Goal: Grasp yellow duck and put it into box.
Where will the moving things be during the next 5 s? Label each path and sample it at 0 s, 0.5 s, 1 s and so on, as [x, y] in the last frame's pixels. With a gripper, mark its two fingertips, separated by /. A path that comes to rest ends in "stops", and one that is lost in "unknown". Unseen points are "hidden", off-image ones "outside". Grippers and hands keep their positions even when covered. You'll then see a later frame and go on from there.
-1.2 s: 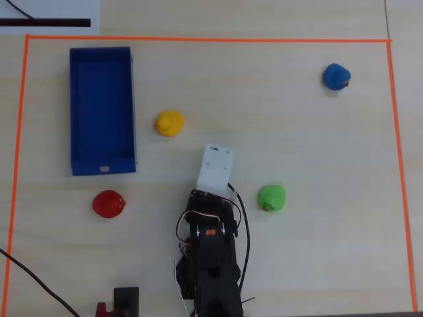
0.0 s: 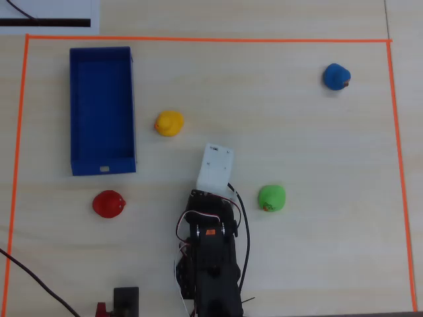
yellow rubber duck: [169, 124] [169, 124] [169, 124] [169, 124] [169, 124] [169, 124] [169, 124] [175, 121] [168, 112] [121, 112] [90, 113]
gripper: [207, 195]/[207, 195] [207, 195]/[207, 195] [207, 195]/[207, 195] [214, 178]/[203, 175] [188, 128]/[156, 119] [186, 124]/[154, 115] [185, 128]/[154, 120] [177, 125]/[166, 122] [184, 104]/[179, 102] [110, 111]/[106, 109] [94, 127]/[66, 119]

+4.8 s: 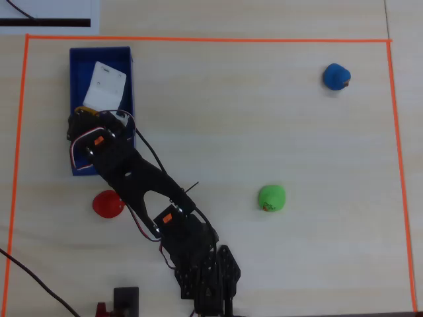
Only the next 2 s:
yellow rubber duck: [89, 118] [91, 104] stops
gripper: [89, 122]/[80, 119] [112, 101]/[78, 87] [199, 119]/[199, 119] [210, 182]/[210, 182] [211, 195]/[208, 194]

